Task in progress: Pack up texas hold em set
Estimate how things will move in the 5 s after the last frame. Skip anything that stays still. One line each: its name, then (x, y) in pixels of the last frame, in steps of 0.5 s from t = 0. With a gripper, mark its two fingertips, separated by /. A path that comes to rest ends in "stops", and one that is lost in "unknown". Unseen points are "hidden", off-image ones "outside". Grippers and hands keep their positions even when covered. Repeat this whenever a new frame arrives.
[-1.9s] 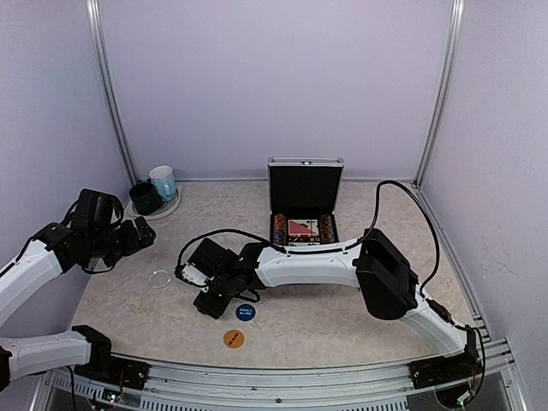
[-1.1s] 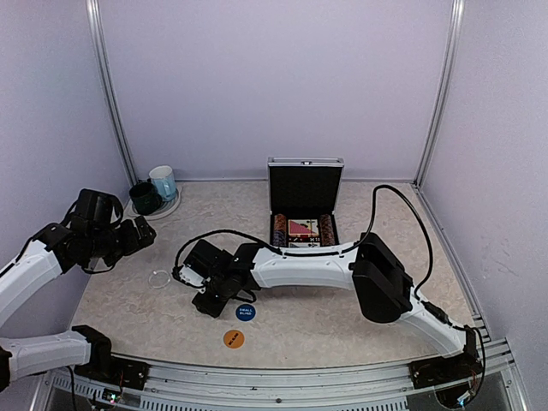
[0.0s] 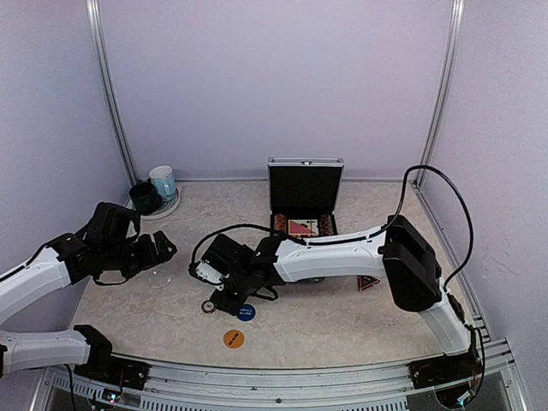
robot's left gripper: (147, 262)/(175, 249) (174, 255)/(199, 246) (198, 260)/(214, 259) (216, 252)/(219, 258) (225, 259)/(225, 265) (227, 259)/(227, 264) (227, 261)/(227, 263) (227, 262)/(227, 262) (225, 259)/(225, 259) (223, 257)/(224, 260) (214, 247)/(220, 253)
robot's right gripper: (218, 306)/(226, 294) (236, 257)/(245, 250) (227, 264)/(236, 258) (226, 256)/(231, 252) (223, 252)/(227, 248) (223, 252)/(226, 248) (223, 254)/(227, 249) (224, 254)/(227, 250) (227, 244)/(232, 239) (232, 233)/(237, 229) (227, 254)/(231, 249)

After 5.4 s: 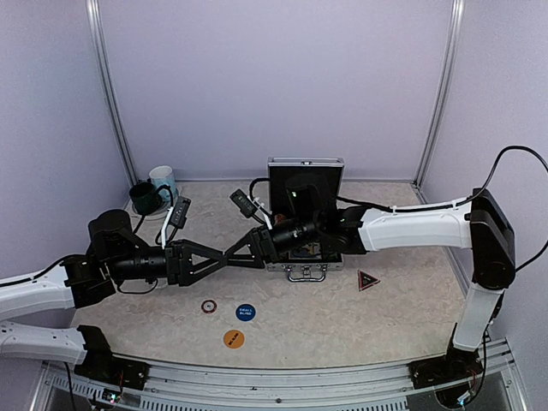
robot's left gripper: (221, 254)/(225, 260) (224, 258)/(225, 261) (223, 260)/(224, 260) (223, 256)/(224, 257) (222, 258)/(222, 258) (184, 233)/(197, 234) (142, 229)/(162, 218) (133, 230)/(155, 217) stops
robot's right gripper: (223, 260)/(227, 256) (219, 253)/(225, 248) (219, 253)/(225, 247) (222, 247)/(229, 240) (251, 215)/(262, 212) (236, 240)/(248, 235) (204, 296)/(220, 280) (209, 313)/(223, 293) (207, 316)/(221, 296) (207, 314)/(219, 297) (205, 316)/(214, 301)

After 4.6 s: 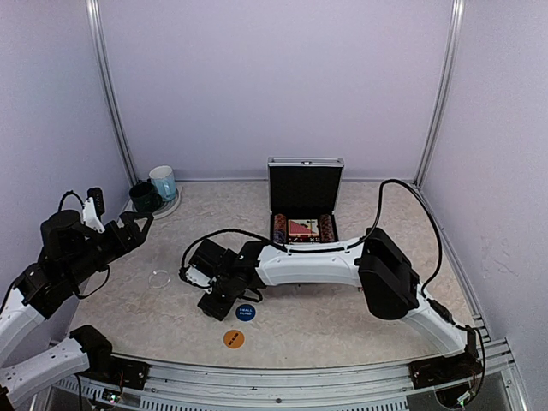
robot's left gripper: (129, 230)/(151, 216) (130, 230)/(152, 216) (130, 230)/(152, 216) (132, 232)/(153, 218) (138, 240)/(160, 226) (138, 240)/(159, 226) (138, 240)/(159, 226) (138, 240)/(159, 226) (138, 240)/(159, 226) (141, 244)/(162, 230) (151, 259)/(171, 245)
robot's right gripper: (207, 314)/(218, 297) (204, 317)/(213, 302) (204, 314)/(210, 303) (210, 310)/(216, 300) (207, 309)/(218, 290) (206, 314)/(217, 296) (207, 313)/(215, 300) (208, 312)/(217, 297) (209, 310)/(216, 300) (218, 307)/(225, 296) (218, 292)/(226, 281)

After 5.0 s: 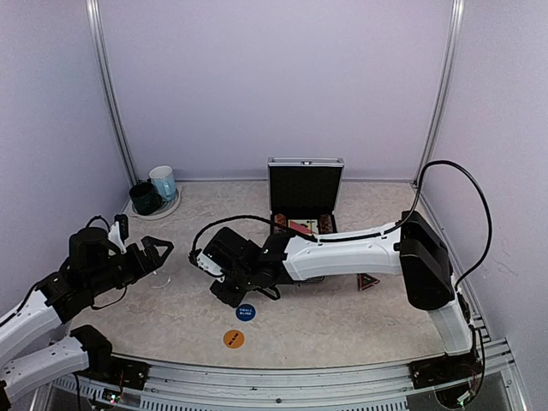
robot's left gripper: (151, 259)/(171, 245) (156, 263)/(175, 248) (156, 262)/(175, 248) (156, 262)/(175, 248) (156, 262)/(176, 248) (158, 265)/(177, 251) stops
robot's right gripper: (218, 292)/(226, 281) (231, 301)/(244, 283) (225, 305)/(239, 287) (225, 313)/(237, 298) (228, 309)/(236, 299) (228, 302)/(236, 291) (221, 301)/(234, 285) (227, 311)/(239, 297) (228, 313)/(238, 298) (228, 312)/(236, 302) (231, 308)/(237, 298)

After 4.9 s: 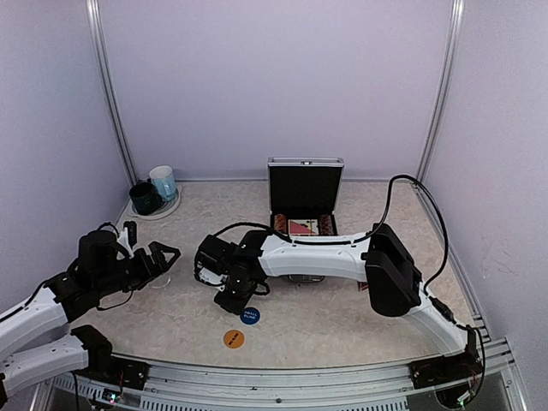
red poker chip: hidden hidden (236, 297) hidden hidden (235, 298) hidden hidden hidden (279, 300) hidden
robot's left gripper: (158, 266)/(178, 252) (160, 268)/(180, 253) (163, 271)/(183, 257) (163, 270)/(183, 256) (163, 270)/(183, 256) (163, 270)/(183, 256) (166, 273)/(186, 259) (166, 273)/(186, 259) (166, 274)/(186, 259) (168, 272)/(188, 259) (185, 278)/(206, 266)
robot's right gripper: (230, 309)/(237, 299) (233, 303)/(240, 293) (231, 295)/(243, 280) (232, 304)/(245, 287) (232, 305)/(243, 291) (234, 300)/(241, 291) (231, 295)/(242, 281) (231, 304)/(243, 289) (236, 304)/(244, 293) (268, 306)/(276, 295) (272, 297)/(283, 284)

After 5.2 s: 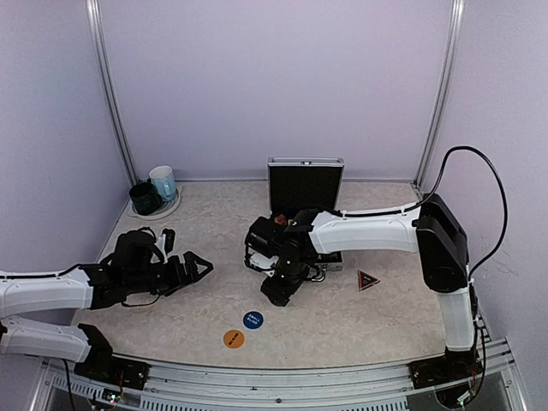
robot's left gripper: (190, 278)/(212, 266) (191, 277)/(212, 265) (191, 277)/(212, 265) (195, 282)/(217, 271) (202, 283)/(224, 272) stops

